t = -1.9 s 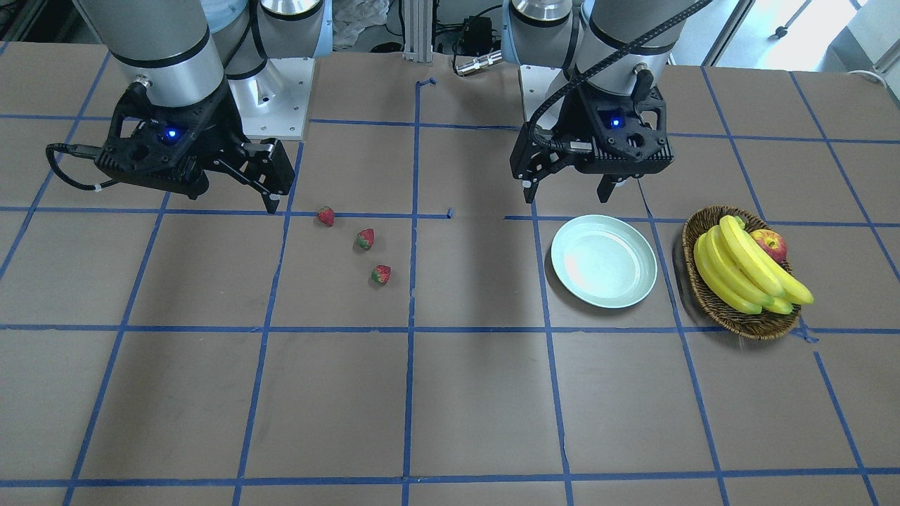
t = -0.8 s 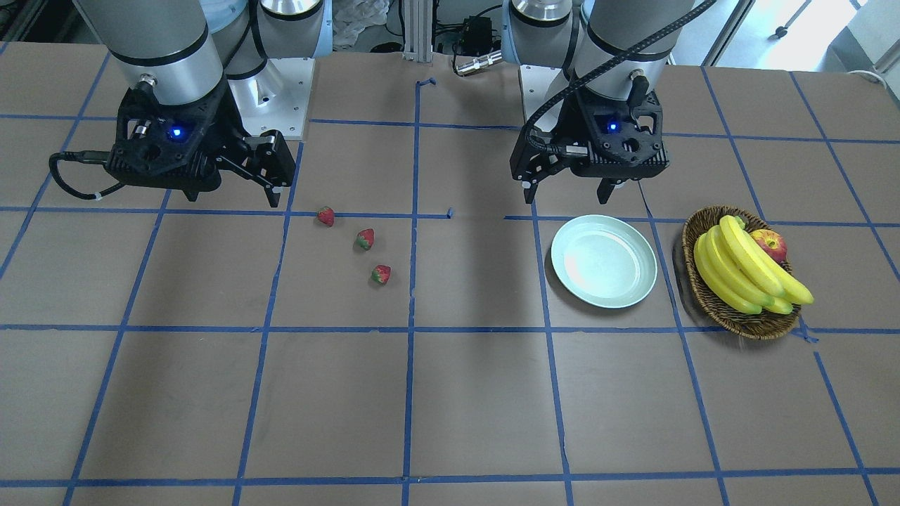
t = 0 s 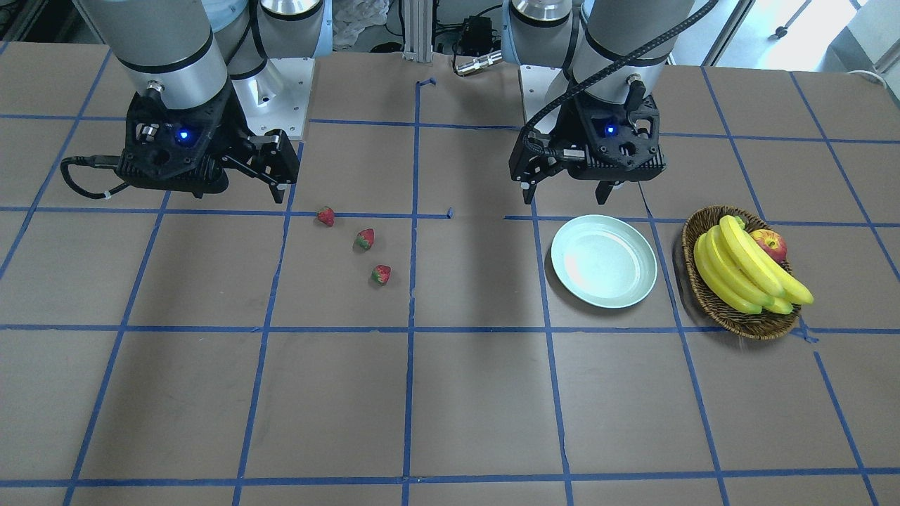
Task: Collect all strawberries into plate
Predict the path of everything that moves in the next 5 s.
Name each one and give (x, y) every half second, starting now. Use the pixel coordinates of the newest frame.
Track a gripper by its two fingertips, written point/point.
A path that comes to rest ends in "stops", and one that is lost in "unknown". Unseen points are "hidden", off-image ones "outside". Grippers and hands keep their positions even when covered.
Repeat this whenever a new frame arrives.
red strawberry: (325, 216) (325, 216) (325, 216) hidden hidden hidden hidden hidden hidden hidden (510, 272)
robot's right gripper: (278, 198)/(205, 193) (280, 198)/(206, 192) (311, 211)/(249, 209) (348, 230)/(299, 233) (351, 219)/(306, 224) (345, 218)/(311, 222) (338, 226)/(322, 228) (371, 250)/(354, 251) (449, 267)/(433, 267) (497, 271)/(478, 271) (478, 259)/(431, 260)

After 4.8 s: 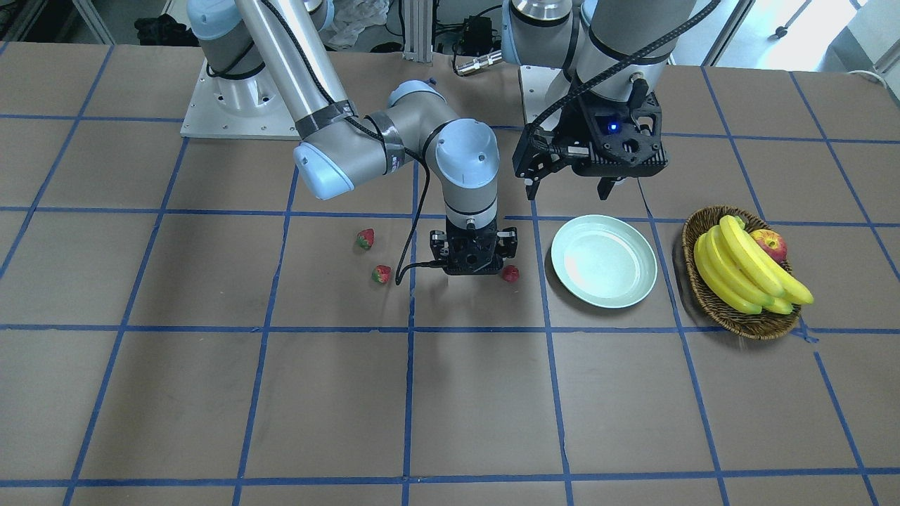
red strawberry: (381, 274) hidden hidden hidden hidden hidden hidden (461, 275) stops
robot's right gripper: (492, 266)/(458, 267) (432, 252)/(384, 254) (411, 264)/(366, 267) (401, 271)/(362, 274) (392, 277)/(374, 278) (438, 281)/(420, 281) (468, 273)/(446, 274) (429, 254)/(382, 254) (385, 243)/(340, 242) (380, 240)/(344, 239) (376, 246)/(359, 245)

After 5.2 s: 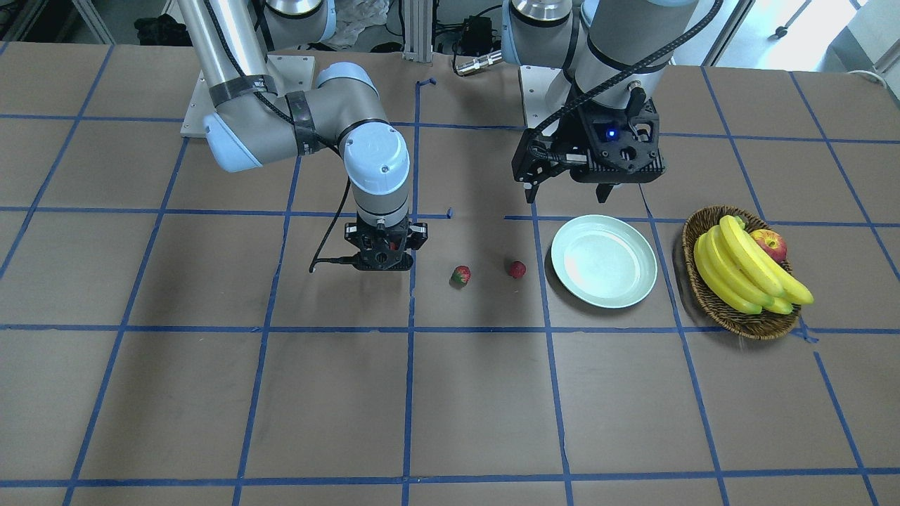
robot's left gripper: (597, 197)/(532, 198) (599, 196)/(534, 197) (599, 196)/(535, 198) (602, 196)/(536, 198) (603, 196)/(538, 198) (601, 197)/(536, 198) (599, 200)/(535, 201) (594, 206)/(531, 208) (564, 251)/(511, 253) (547, 267)/(503, 269) (533, 274)/(511, 274)
robot's right gripper: (399, 255)/(382, 254) (434, 273)/(416, 273) (430, 271)/(382, 271) (357, 263)/(303, 260) (308, 252)/(250, 251) (263, 229)/(194, 230) (243, 210)/(169, 209) (244, 194)/(171, 192) stops

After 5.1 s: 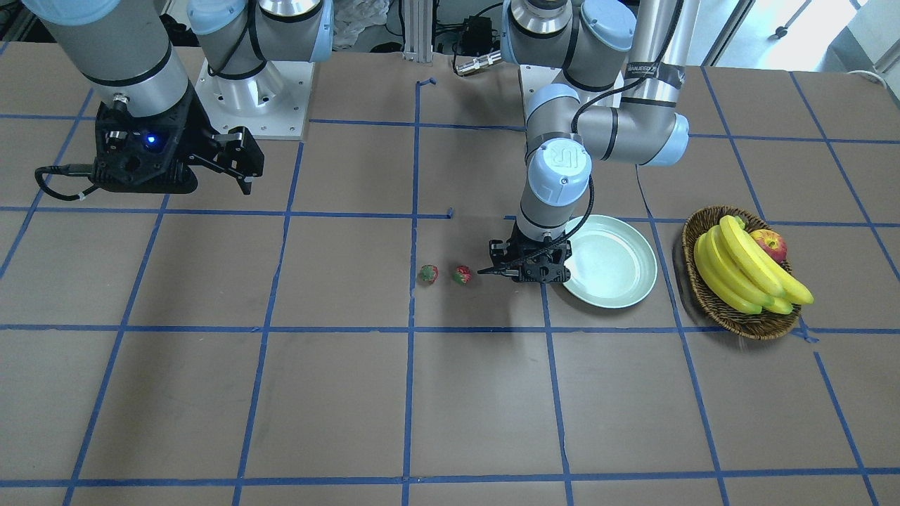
red strawberry: (461, 275) (461, 275) (461, 275) (461, 275) hidden hidden hidden hidden hidden (605, 260) (605, 260)
robot's left gripper: (531, 274)/(513, 275) (563, 269)/(546, 269) (593, 256)/(567, 254) (564, 268)/(515, 267) (508, 275)/(461, 276) (490, 279)/(455, 279) (497, 280)/(479, 280) (585, 268)/(567, 266) (598, 266)/(561, 263) (523, 270)/(475, 272) (465, 271)/(422, 272)

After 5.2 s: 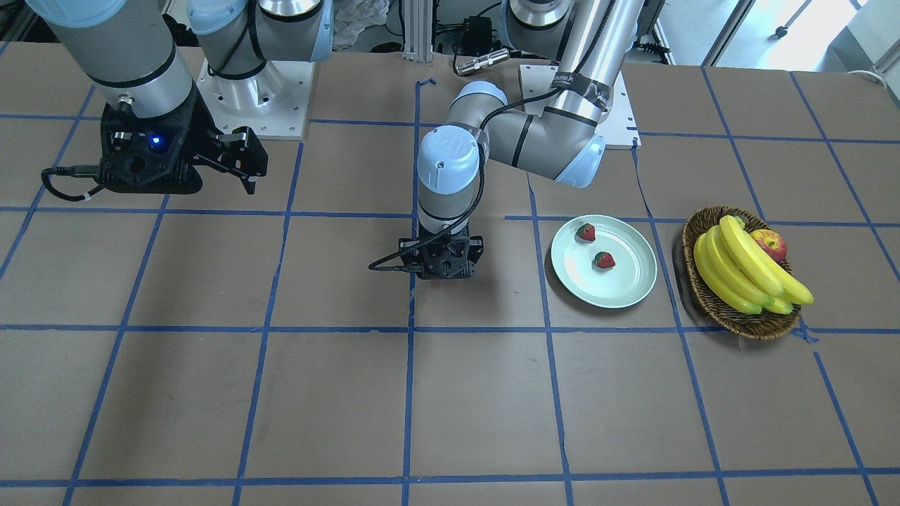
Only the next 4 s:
robot's left gripper: (459, 272)/(420, 273) (447, 275)/(431, 275) (531, 278)/(514, 278) (594, 259)/(575, 258) (581, 260)/(531, 260) (581, 240)/(516, 241) (619, 214)/(553, 214) (625, 210)/(558, 208) (631, 214)/(563, 211)
robot's right gripper: (250, 189)/(178, 188) (249, 190)/(178, 188) (249, 190)/(177, 189) (249, 190)/(177, 189) (249, 190)/(178, 189) (249, 190)/(178, 189) (246, 197)/(174, 197) (242, 204)/(167, 203) (238, 203)/(162, 203)

